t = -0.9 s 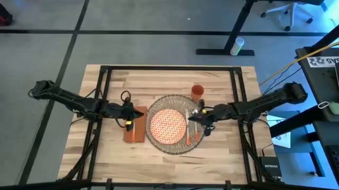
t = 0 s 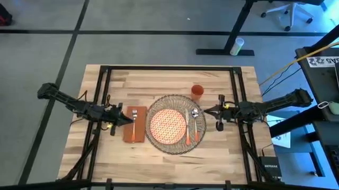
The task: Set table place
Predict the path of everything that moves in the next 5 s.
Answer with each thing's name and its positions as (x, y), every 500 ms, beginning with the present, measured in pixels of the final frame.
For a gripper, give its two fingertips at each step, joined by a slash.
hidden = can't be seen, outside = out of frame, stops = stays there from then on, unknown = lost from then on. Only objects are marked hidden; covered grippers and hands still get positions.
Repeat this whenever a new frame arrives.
left gripper: (133, 122)/(133, 121) (131, 125)/(131, 124) (131, 121)/(131, 120) (134, 107)/(134, 106) (133, 107)/(133, 106) (131, 107)/(131, 106) (131, 103)/(131, 102) (130, 99)/(130, 98) stops
right gripper: (203, 110)/(203, 111) (208, 105)/(208, 106) (210, 102)/(210, 103) (209, 102)/(209, 103) (210, 100)/(210, 101) (211, 99)/(211, 100) (211, 97)/(211, 98) (210, 96)/(210, 97) (210, 98)/(210, 99) (211, 104)/(211, 105) (210, 112)/(210, 113)

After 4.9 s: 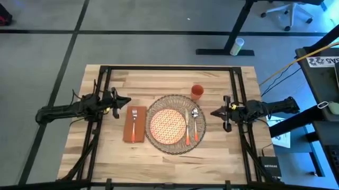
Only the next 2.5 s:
right gripper: (210, 113)/(210, 114) (210, 110)/(210, 111) (210, 101)/(210, 102) stops

